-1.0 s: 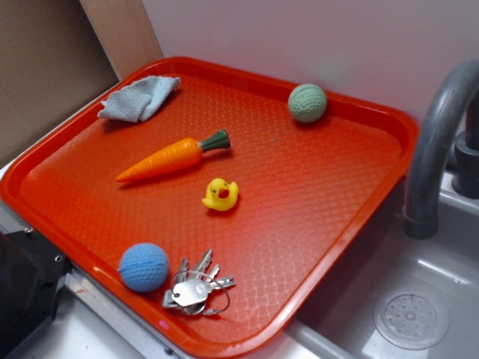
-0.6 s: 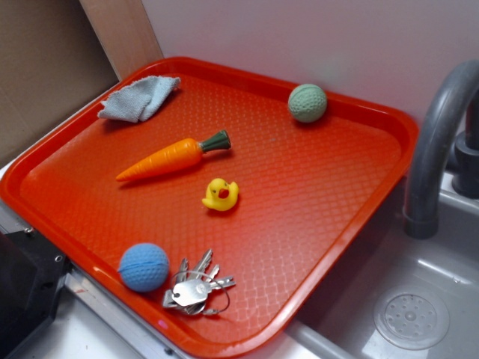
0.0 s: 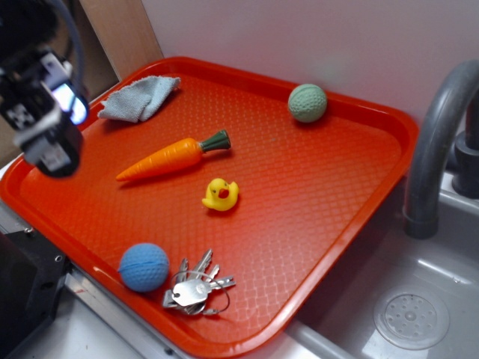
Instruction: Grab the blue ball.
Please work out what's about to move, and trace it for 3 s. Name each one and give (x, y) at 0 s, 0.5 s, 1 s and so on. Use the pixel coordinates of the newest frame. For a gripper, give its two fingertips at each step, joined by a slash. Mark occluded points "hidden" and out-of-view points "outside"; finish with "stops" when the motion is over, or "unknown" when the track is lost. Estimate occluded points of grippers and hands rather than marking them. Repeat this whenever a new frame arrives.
blue dimpled ball: (144, 267) (144, 267) (144, 267) (151, 274) (122, 202) (85, 110) (63, 55)
black robot gripper: (62, 172)/(78, 120) (68, 181)/(86, 127) (113, 270)/(127, 208) (135, 310)/(150, 252) (118, 235)/(125, 187) (89, 132)/(87, 96) (73, 70)/(64, 42)

